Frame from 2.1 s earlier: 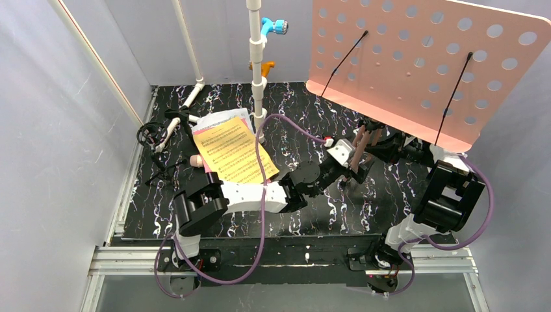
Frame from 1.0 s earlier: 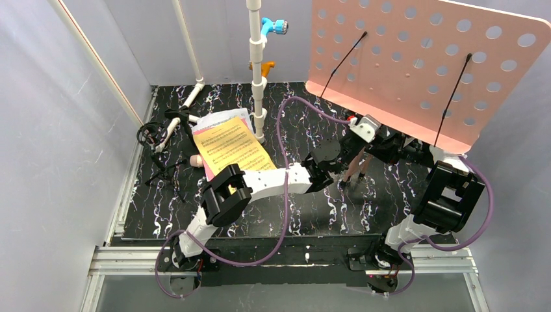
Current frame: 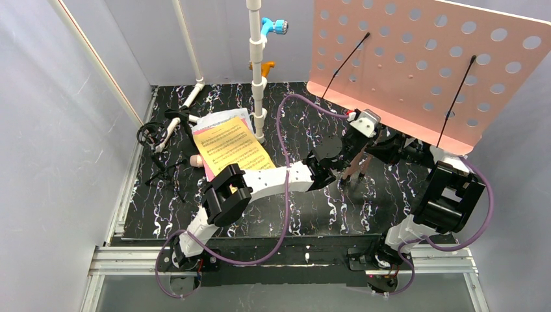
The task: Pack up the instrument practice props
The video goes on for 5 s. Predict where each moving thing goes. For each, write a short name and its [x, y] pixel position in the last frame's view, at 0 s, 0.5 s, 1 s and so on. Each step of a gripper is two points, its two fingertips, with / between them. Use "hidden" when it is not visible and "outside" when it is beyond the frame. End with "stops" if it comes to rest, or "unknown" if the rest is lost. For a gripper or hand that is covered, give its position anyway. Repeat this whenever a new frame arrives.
pink music stand: [412, 80] [411, 81] [395, 78] [378, 75] [368, 73] [365, 72] [367, 71] [375, 71] [374, 84] [363, 113] [352, 136]
robot's left gripper: [382, 106]/[386, 109] [376, 107]/[380, 110] [368, 104]/[371, 107] [351, 101]/[355, 103] [345, 99]/[349, 101] [346, 100]/[350, 102] [343, 96]/[347, 98] [355, 97]/[359, 99] [355, 113]/[358, 116] [350, 131]/[350, 131] [350, 137]/[350, 137]
robot's right gripper: [365, 149]/[366, 146] [359, 166]/[365, 149] [355, 169]/[361, 151] [346, 166]/[347, 158] [346, 160]/[347, 147] [342, 153]/[350, 137] [331, 148]/[332, 146] [330, 153]/[332, 151] [327, 173]/[328, 173] [330, 177]/[331, 180] [332, 180]/[334, 182]

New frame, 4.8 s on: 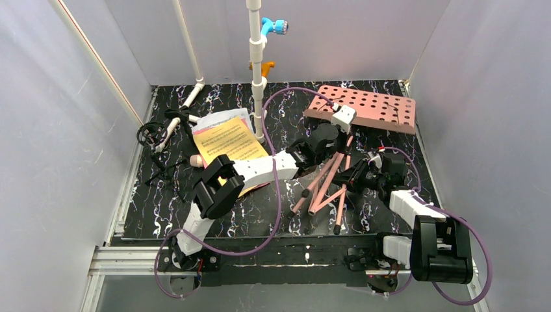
robot's left gripper: [351, 132]/[351, 132] [347, 140]/[348, 141] [322, 149]/[329, 154] [280, 180]/[296, 192] [265, 189]/[284, 199] [258, 191]/[276, 200] [224, 169]/[246, 171] [203, 158]/[225, 157] [201, 162]/[224, 162] stops
robot's right gripper: [331, 177]/[332, 180] [333, 181]/[335, 183] [333, 177]/[341, 186] [341, 167]/[354, 176] [350, 158]/[364, 162] [354, 145]/[370, 146] [362, 141]/[381, 139] [365, 134]/[385, 132] stops

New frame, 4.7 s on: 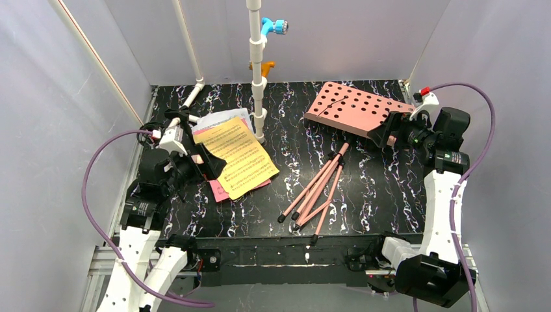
robot's left gripper: [203, 164]/[225, 162] [204, 165]/[225, 164] [204, 167]/[226, 166] [204, 168]/[226, 166] [205, 168]/[226, 166] [205, 169]/[226, 167] [205, 170]/[227, 169] [208, 172]/[229, 171] stops
robot's right gripper: [368, 132]/[390, 131] [368, 132]/[389, 132] [367, 133]/[388, 132] [367, 133]/[387, 132] [366, 134]/[387, 133] [366, 135]/[387, 134] [369, 135]/[391, 135] [375, 134]/[399, 135] stops

